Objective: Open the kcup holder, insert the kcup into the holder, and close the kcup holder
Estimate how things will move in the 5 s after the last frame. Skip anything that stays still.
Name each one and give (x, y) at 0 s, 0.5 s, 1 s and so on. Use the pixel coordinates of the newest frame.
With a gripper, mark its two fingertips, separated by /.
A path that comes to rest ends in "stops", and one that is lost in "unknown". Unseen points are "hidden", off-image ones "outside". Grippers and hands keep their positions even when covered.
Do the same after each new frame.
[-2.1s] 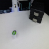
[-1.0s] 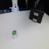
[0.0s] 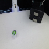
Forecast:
black k-cup holder drawer with grey handle: (37, 13) (37, 13) (37, 13) (37, 13) (37, 13) (37, 13) (37, 13) (37, 13) (37, 14) (37, 15) (36, 16)
robot gripper with teal fingertips: (33, 5)/(40, 7) (34, 9)/(40, 11) (34, 12)/(40, 15) (33, 14)/(39, 17) (34, 14)/(39, 16) (34, 14)/(39, 16) (34, 14)/(39, 16) (34, 14)/(39, 16) (34, 15)/(38, 17) (33, 17)/(38, 19) (32, 19)/(38, 21)

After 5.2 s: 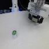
black k-cup holder drawer with grey handle: (36, 16) (36, 17) (36, 18) stops
robot gripper with teal fingertips: (32, 20)/(38, 21) (31, 21)/(37, 23) (31, 22)/(37, 25) (30, 23)/(37, 26) (27, 23)/(34, 28) (23, 23)/(29, 31) (21, 24)/(24, 33) (18, 25)/(20, 35) (15, 28)/(16, 37) (13, 30)/(13, 39) (13, 32)/(12, 38)

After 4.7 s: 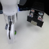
white k-cup with green lid: (14, 34) (14, 35) (15, 33) (18, 30) (22, 24) (27, 18) (32, 13) (35, 11) (37, 10) (37, 10) (36, 12)
robot gripper with teal fingertips: (13, 31)/(12, 40) (13, 32)/(13, 38) (15, 31)/(14, 35) (17, 28)/(17, 32) (21, 21)/(22, 26) (25, 15)/(27, 20) (29, 11)/(33, 14) (32, 9)/(36, 12) (34, 8)/(39, 10) (35, 9)/(39, 11) (34, 10)/(38, 12)

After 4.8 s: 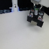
white k-cup with green lid: (36, 12) (37, 12) (37, 12) (37, 11) (36, 13) (36, 15) (36, 15) (36, 15) stops
robot gripper with teal fingertips: (34, 10)/(38, 12) (35, 10)/(39, 12) (35, 10)/(39, 12) (35, 10)/(39, 12) (34, 12)/(38, 13) (34, 14)/(38, 15) (34, 14)/(38, 15) (34, 12)/(40, 14) (33, 12)/(41, 14) (31, 14)/(39, 16) (30, 18)/(38, 21)

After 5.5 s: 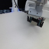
black k-cup holder drawer with grey handle: (36, 18) (36, 17) (36, 16) (36, 16) (36, 15) (36, 14) (37, 14) stops
robot gripper with teal fingertips: (30, 22)/(39, 25) (32, 22)/(40, 24) (34, 22)/(41, 23) (35, 22)/(41, 21) (37, 19)/(43, 18) (39, 16)/(44, 15) (39, 15)/(45, 14) (40, 14)/(45, 14) (40, 14)/(46, 14) (41, 14)/(46, 14) (42, 15)/(47, 14)

